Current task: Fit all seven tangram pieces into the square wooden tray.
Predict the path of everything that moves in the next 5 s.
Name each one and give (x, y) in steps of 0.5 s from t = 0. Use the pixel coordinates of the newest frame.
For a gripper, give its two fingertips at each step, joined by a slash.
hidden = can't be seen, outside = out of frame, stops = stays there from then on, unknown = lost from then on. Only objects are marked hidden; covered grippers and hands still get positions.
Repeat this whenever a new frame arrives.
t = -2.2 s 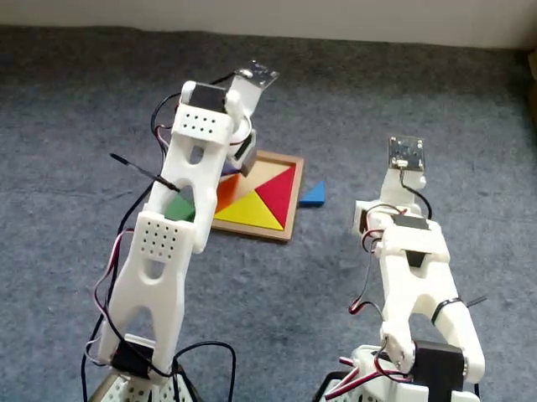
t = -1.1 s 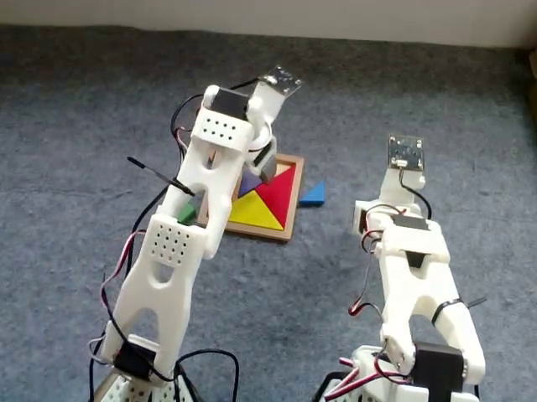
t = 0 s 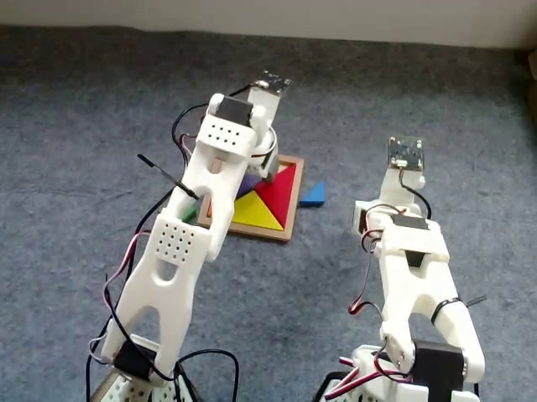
left gripper: (239, 175)/(269, 183) (232, 173)/(259, 178) (236, 174)/(261, 181) (240, 172)/(264, 178) (243, 172)/(267, 176) (241, 175)/(270, 184) (232, 171)/(257, 177) (237, 172)/(261, 178) (244, 175)/(273, 184) (243, 176)/(275, 185) (230, 168)/(258, 173)

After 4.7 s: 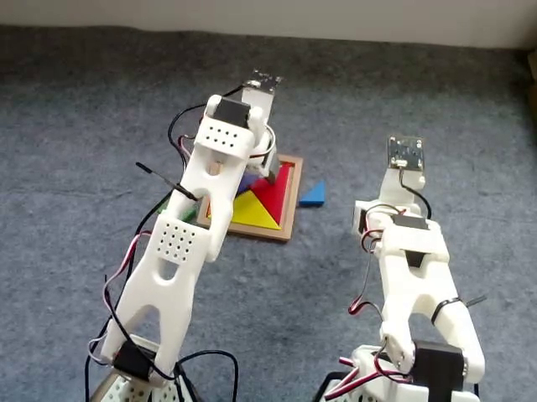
purple triangle: (247, 182) (243, 182) (241, 185) (241, 186) (239, 189) (236, 197) (234, 204) hidden hidden (232, 204) (232, 204)
square wooden tray: (251, 190) (251, 190) (250, 191) (248, 193) (245, 197) (242, 203) (240, 207) stops
red triangle: (274, 193) (275, 194) (276, 196) (273, 199) (269, 207) (266, 213) stops
yellow triangle: (248, 212) (248, 212) (247, 213) (244, 215) (237, 220) (234, 225) (232, 229) stops
orange parallelogram: (221, 193) (221, 193) (219, 193) (216, 193) (212, 195) (210, 200) (209, 204) hidden hidden hidden hidden
left gripper: (241, 175)/(273, 183) (231, 171)/(259, 177) (233, 174)/(258, 181) (235, 173)/(255, 177) (235, 173)/(251, 176) (232, 177)/(246, 180) (227, 188)/(237, 190) (217, 213)/(229, 217) (215, 217)/(228, 222) (212, 220)/(229, 227) (203, 223)/(227, 229)

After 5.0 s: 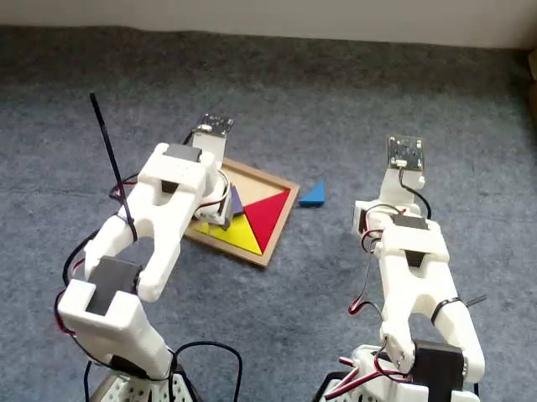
purple triangle: (232, 203) hidden hidden hidden hidden (249, 198) (249, 190) (244, 189) (242, 185) stops
left gripper: (202, 223)/(227, 229) (231, 224)/(256, 231) (245, 213)/(272, 221) (243, 208)/(276, 218) (229, 210)/(264, 217) (238, 199)/(270, 204) (241, 191)/(264, 193) (233, 186)/(257, 188) (215, 179)/(238, 181) (211, 173)/(241, 175) (216, 175)/(254, 180)

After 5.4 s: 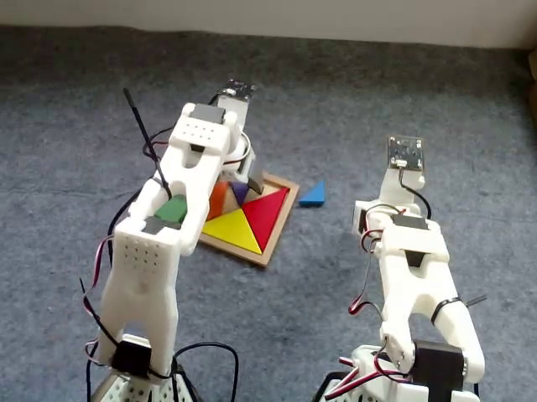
purple triangle: (239, 188) (237, 183) (235, 174) (232, 174) (220, 170) (201, 165) (193, 171) (193, 172) (196, 171) (200, 168) (210, 163)
square wooden tray: (240, 207) (236, 203) (236, 203) (235, 201) (235, 197) stops
red triangle: (263, 214) (259, 214) (259, 213) (259, 211) (258, 208) stops
yellow triangle: (232, 229) (226, 222) (226, 222) (225, 220) (225, 216) stops
orange parallelogram: (212, 202) (206, 195) (206, 194) (206, 193) (206, 190) stops
green square: (170, 210) (164, 204) stops
left gripper: (224, 183)/(261, 193) (228, 179)/(251, 186) (227, 174)/(248, 180) (225, 174)/(245, 181) (211, 168)/(228, 174) (182, 160)/(198, 166) (155, 163)/(178, 172) (153, 164)/(173, 179) (166, 164)/(178, 186) (179, 162)/(183, 188) (198, 156)/(202, 179)

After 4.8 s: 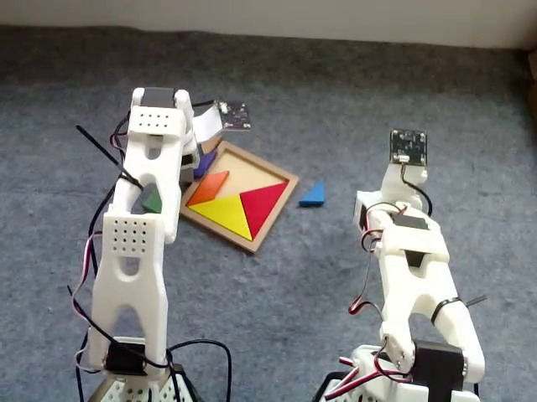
purple triangle: (203, 164) (222, 162) (219, 159) hidden hidden hidden hidden (210, 147) (210, 142) (210, 138) (211, 135)
small brown triangle: (210, 145) hidden hidden hidden hidden hidden hidden hidden hidden hidden (196, 142)
left gripper: (186, 160)/(187, 186) (215, 150)/(225, 169) (214, 156)/(239, 172) (213, 152)/(234, 167) (212, 150)/(229, 163) (210, 147)/(226, 159) (206, 146)/(223, 155) (201, 145)/(222, 151) (190, 142)/(215, 148) (179, 138)/(209, 146) (149, 136)/(184, 142)

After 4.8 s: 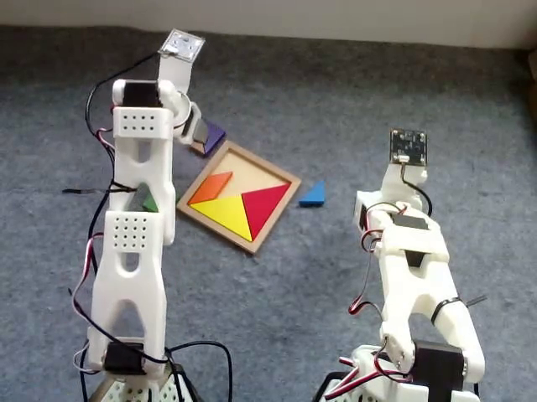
left gripper: (172, 137)/(205, 144) (114, 134)/(154, 139) (108, 165)/(146, 172) (80, 184)/(118, 190) (73, 191)/(113, 195) (89, 214)/(129, 214) (102, 238)/(135, 236) (107, 248)/(137, 245) stops
right gripper: (388, 230)/(401, 232) (388, 230)/(401, 232) (387, 237)/(400, 238) (374, 215)/(388, 217) (330, 192)/(347, 195) (310, 188)/(332, 195) (303, 181)/(330, 192) (301, 182)/(330, 194) (303, 188)/(331, 198) (305, 194)/(332, 203) (306, 201)/(332, 208)

